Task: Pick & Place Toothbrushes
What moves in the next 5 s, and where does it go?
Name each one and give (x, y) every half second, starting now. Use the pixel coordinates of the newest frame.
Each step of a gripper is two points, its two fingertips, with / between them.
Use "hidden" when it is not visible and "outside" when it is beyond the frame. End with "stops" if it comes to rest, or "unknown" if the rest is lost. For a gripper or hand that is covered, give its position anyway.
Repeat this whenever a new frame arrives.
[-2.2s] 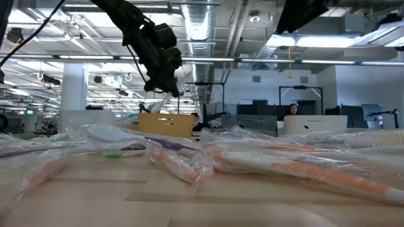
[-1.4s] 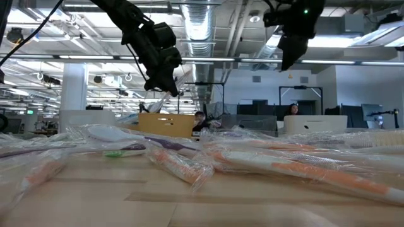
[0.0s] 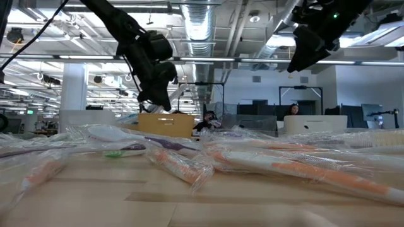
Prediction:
robot's left gripper: (168, 110)/(168, 109) (169, 113)/(171, 111) (169, 112)/(173, 108) (171, 63)/(174, 57) (173, 38)/(171, 29) (144, 28)/(138, 18) (141, 26)/(134, 15) (144, 22)/(138, 11) (144, 21)/(138, 11) (143, 25)/(137, 14) (143, 26)/(136, 15)
robot's right gripper: (287, 71)/(296, 70) (287, 70)/(295, 70) (287, 70)/(295, 70) (290, 71)/(295, 74) (314, 73)/(312, 82) (326, 114)/(323, 115) (297, 121)/(293, 124) (260, 131)/(264, 135) (255, 139)/(262, 139) (257, 138)/(264, 139) (250, 136)/(257, 138)

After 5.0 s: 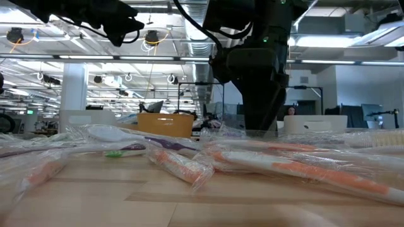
wrapped blue and white toothbrush: (276, 139) (276, 139) (276, 139) (276, 139) (275, 138) (272, 130) (268, 114) (238, 88) (189, 44) (176, 14) (172, 15)
robot's left gripper: (143, 26)/(136, 15) (143, 27)/(136, 16) (143, 27)/(136, 16) (143, 27)/(136, 16) (143, 27)/(136, 16) (143, 27)/(136, 16) (143, 29)/(137, 18) (143, 52)/(137, 43) (133, 27)/(119, 21) (145, 8)/(132, 2) (175, 13)/(158, 3)
robot's right gripper: (250, 136)/(257, 138) (249, 135)/(255, 138) (249, 139)/(254, 141) (248, 141)/(253, 142) (249, 150)/(252, 149) (249, 141)/(249, 141) (244, 114)/(244, 113) (218, 82)/(218, 82) outside outside outside

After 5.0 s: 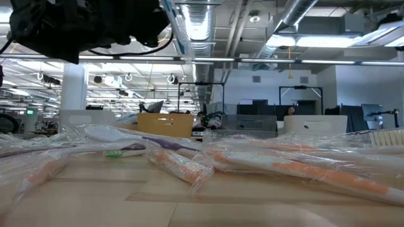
wrapped blue and white toothbrush: (172, 15) (173, 17) (173, 20) (174, 26) (165, 29) (142, 27) (134, 45) (128, 60) (118, 71) (109, 86) (105, 89)
robot's left gripper: (175, 13)/(158, 3) outside outside outside (178, 17)/(177, 15) (150, 21)/(149, 20) (139, 47)/(139, 47) (133, 66)/(134, 65) (115, 77)/(115, 77) (113, 91)/(114, 91) (108, 93)/(109, 93)
robot's right gripper: outside outside outside outside outside outside (304, 34)/(305, 36) (297, 36)/(297, 36) (296, 20)/(296, 20) (285, 24)/(285, 24) (286, 23)/(286, 23)

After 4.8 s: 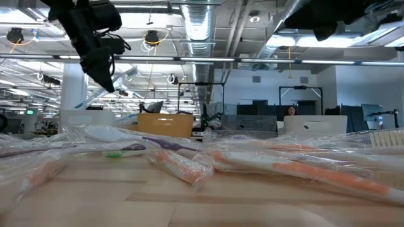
wrapped blue and white toothbrush: (106, 89) (103, 90) (101, 100) (102, 106) hidden hidden hidden hidden hidden hidden hidden
robot's left gripper: (111, 92)/(111, 92) (108, 94)/(108, 93) (105, 104)/(105, 104) (107, 109)/(108, 108) (109, 111)/(112, 110) (122, 75)/(124, 70) (127, 61)/(118, 52) (135, 58)/(119, 48) (147, 67)/(134, 62) (133, 88)/(113, 81) (93, 113)/(61, 116)
robot's right gripper: (286, 23)/(286, 23) (286, 23)/(286, 23) (286, 23)/(286, 23) (286, 24)/(286, 24) (287, 23)/(287, 23) (287, 22)/(287, 22) (288, 21)/(287, 22) (288, 22)/(287, 23) (287, 23)/(286, 24) (286, 24)/(285, 25) (278, 33)/(278, 34)

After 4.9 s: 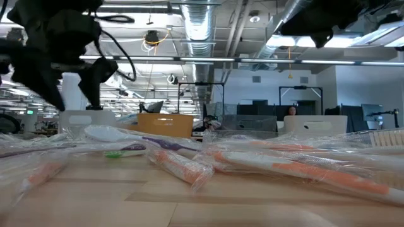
wrapped green and white toothbrush: (42, 141) (42, 141) (42, 141) (42, 141) (42, 141) (42, 141) (39, 142) (27, 142) (58, 117) (96, 57) (123, 26)
robot's left gripper: (96, 109)/(64, 111) (73, 127)/(33, 132) (68, 139)/(25, 143) (71, 133)/(30, 136) (72, 132)/(30, 135) (67, 137)/(24, 141) (54, 152)/(11, 158) (36, 153)/(32, 154) (62, 129)/(60, 129) (102, 60)/(100, 60) outside
robot's right gripper: (281, 30)/(280, 31) (274, 38)/(274, 39) (274, 39)/(274, 39) (274, 39)/(274, 40) (274, 39)/(274, 40) (274, 39)/(274, 40) (274, 39)/(274, 40) (274, 39)/(274, 40) (268, 67)/(268, 67) (245, 40)/(245, 42) (237, 10)/(237, 21)

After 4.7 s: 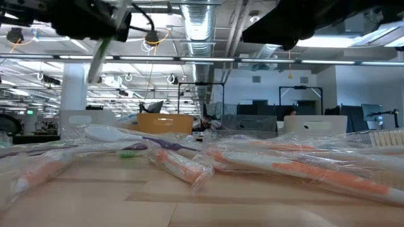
wrapped green and white toothbrush: (112, 29) (130, 24) (149, 19) (168, 14) (168, 13) (176, 16) (208, 23) (259, 27) (311, 30) (304, 73) (308, 103)
robot's left gripper: (122, 33)/(120, 33) outside outside (179, 0)/outside (179, 0)/outside (180, 6)/(179, 3) (184, 22)/(180, 14) (184, 34)/(178, 22) (160, 30)/(153, 18) (151, 38)/(143, 26) (148, 52)/(143, 44)
robot's right gripper: (243, 33)/(243, 36) outside/(229, 8) outside outside outside outside (209, 10)/(209, 11) (276, 11)/(277, 12) (302, 32)/(302, 32) (291, 69)/(291, 70) (294, 101)/(294, 101)

